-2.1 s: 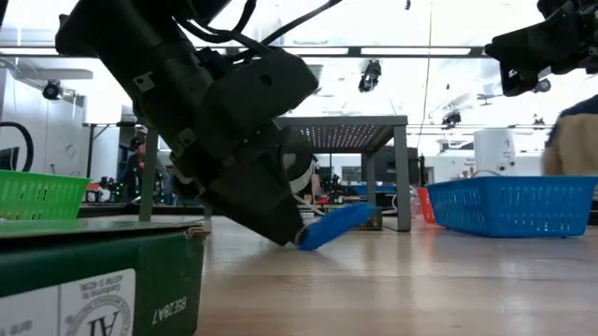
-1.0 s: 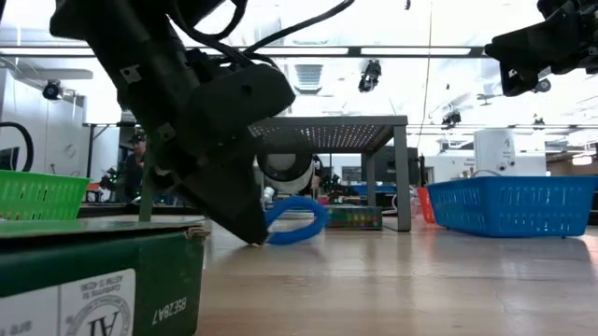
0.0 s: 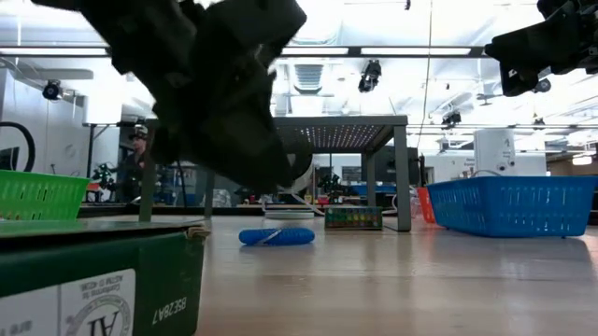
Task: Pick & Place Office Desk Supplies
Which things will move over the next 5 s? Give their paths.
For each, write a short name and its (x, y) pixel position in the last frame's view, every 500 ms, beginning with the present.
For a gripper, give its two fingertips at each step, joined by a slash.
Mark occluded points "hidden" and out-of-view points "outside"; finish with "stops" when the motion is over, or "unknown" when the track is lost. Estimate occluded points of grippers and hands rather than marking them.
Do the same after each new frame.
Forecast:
blue coiled wristband ring: (277, 237) (278, 237) (284, 237) (280, 237) (278, 236) (278, 204) (228, 114) (125, 102) (11, 117) (3, 149) hidden
robot's left gripper: (274, 193)/(290, 185) (277, 228)/(295, 224) (279, 250)/(295, 249) (280, 253)/(286, 253) (284, 244)/(288, 244) (283, 192)/(286, 191) (233, 103)/(236, 100) (128, 83)/(131, 81) (4, 101)/(8, 101) outside outside

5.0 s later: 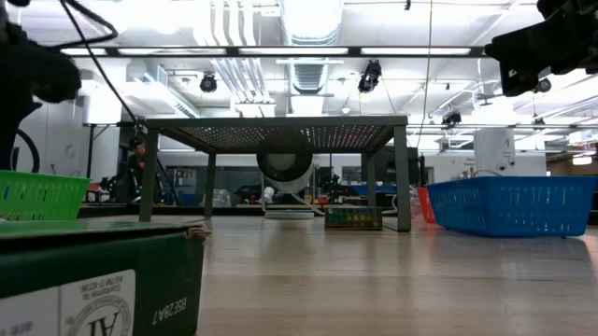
robot's left gripper: outside outside outside (69, 101)/(79, 92) (156, 43)/(159, 29) (143, 38)/(147, 19) (88, 54)/(93, 27) outside outside outside outside

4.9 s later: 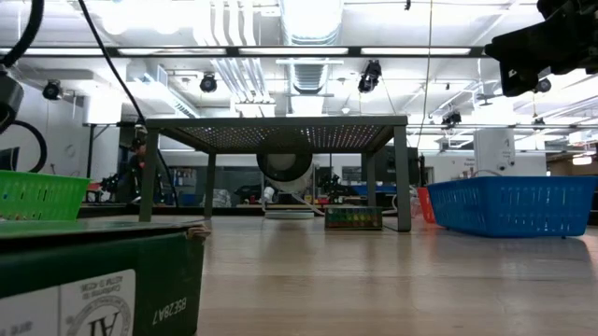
green and yellow cardboard box: (89, 280) (96, 281) (112, 282) (121, 283) (127, 284) (136, 285) (142, 285) (152, 287) (157, 287) stops

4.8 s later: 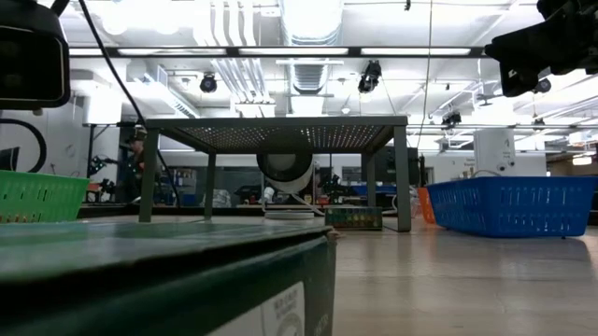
green and yellow cardboard box: (159, 287) (159, 287) (170, 289) (177, 290) (179, 290) (179, 290) (179, 290) (180, 290) (185, 290) (190, 289) (194, 289)

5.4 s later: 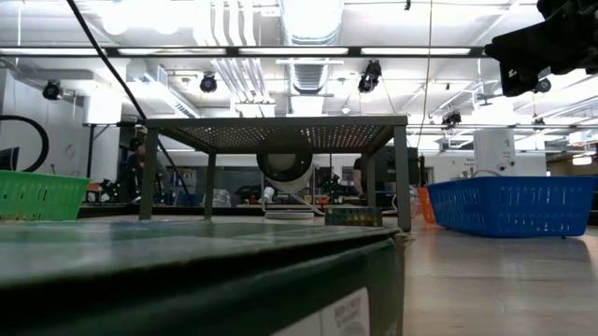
green and yellow cardboard box: (196, 289) (209, 288) (223, 288) (235, 291) (243, 292) (281, 282) (343, 229) (372, 214) (391, 210) (407, 205) (406, 197)
robot's left gripper: outside (30, 179)/outside (52, 200)/outside (55, 262)/outside (51, 259)/(48, 261) (113, 230)/(113, 231) (249, 201)/(249, 201) (308, 201)/(308, 201) (324, 199)/(324, 199) (337, 173)/(337, 174) (346, 158)/(346, 158)

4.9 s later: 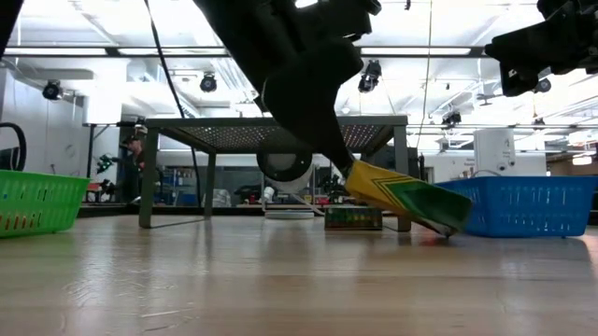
green and yellow cardboard box: (408, 198) (399, 193) (400, 193) (403, 194) (406, 186) (408, 160) (404, 125) (391, 95) (400, 87) (387, 85) (388, 76)
robot's left gripper: (346, 161)/(346, 161) (343, 153)/(343, 153) (344, 155)/(344, 155) (347, 154)/(347, 154) (354, 141)/(354, 141) (368, 108)/(368, 108) (371, 74)/(371, 74) (372, 37)/(372, 37) (375, 32)/(375, 32) (367, 32)/(367, 32) (370, 18)/(370, 19)
robot's right gripper: (492, 45)/(486, 50) (492, 45)/(486, 50) (492, 45)/(486, 50) (492, 38)/(486, 44) (490, 16)/(484, 24) (482, 34)/(477, 41) (482, 77)/(476, 84) (480, 97)/(475, 103) (446, 69)/(439, 77) (435, 58)/(422, 76) (430, 53)/(412, 76)

